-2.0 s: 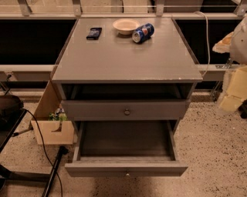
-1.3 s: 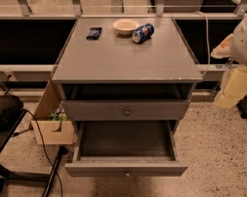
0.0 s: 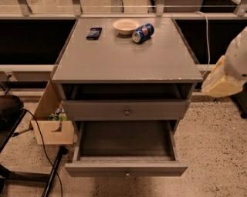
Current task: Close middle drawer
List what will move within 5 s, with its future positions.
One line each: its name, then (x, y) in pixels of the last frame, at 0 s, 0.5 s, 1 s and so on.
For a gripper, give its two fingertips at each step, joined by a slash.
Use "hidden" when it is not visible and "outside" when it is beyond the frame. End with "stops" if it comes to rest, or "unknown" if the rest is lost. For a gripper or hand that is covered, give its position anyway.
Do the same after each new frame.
robot gripper: (203, 85)/(202, 91) (192, 104)/(191, 109) (180, 124)/(179, 128) (172, 138)/(170, 142) (169, 143)/(168, 146) (164, 159)/(163, 162) (158, 173)/(157, 176) (152, 182)/(151, 185) (151, 186)/(149, 189) (147, 191)/(146, 194) (143, 191)/(142, 194)

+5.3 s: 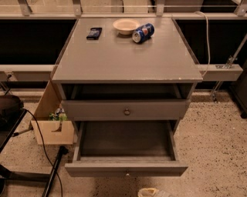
gray drawer with metal knob: (126, 146) (126, 146) (126, 146) (126, 146) (126, 145) (126, 144) (126, 139) (126, 135) stops
robot gripper: (140, 191)/(139, 194) (137, 185)/(135, 188) (133, 177)/(132, 180) (130, 176)/(130, 179) (129, 176)/(128, 180) (130, 174)/(126, 185) (136, 166)/(124, 193) (138, 163)/(124, 193) (132, 169)/(128, 179) (133, 166)/(131, 171) (134, 161)/(133, 164)

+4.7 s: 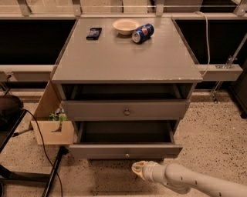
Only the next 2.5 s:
gray drawer with metal knob: (126, 135) (126, 135) (126, 133) (126, 131) (126, 130) (126, 126)
robot gripper: (133, 165)/(132, 168) (135, 159)/(133, 162) (135, 155)/(134, 158) (136, 154)/(134, 156) (135, 154)/(134, 156) (142, 144)/(131, 168)

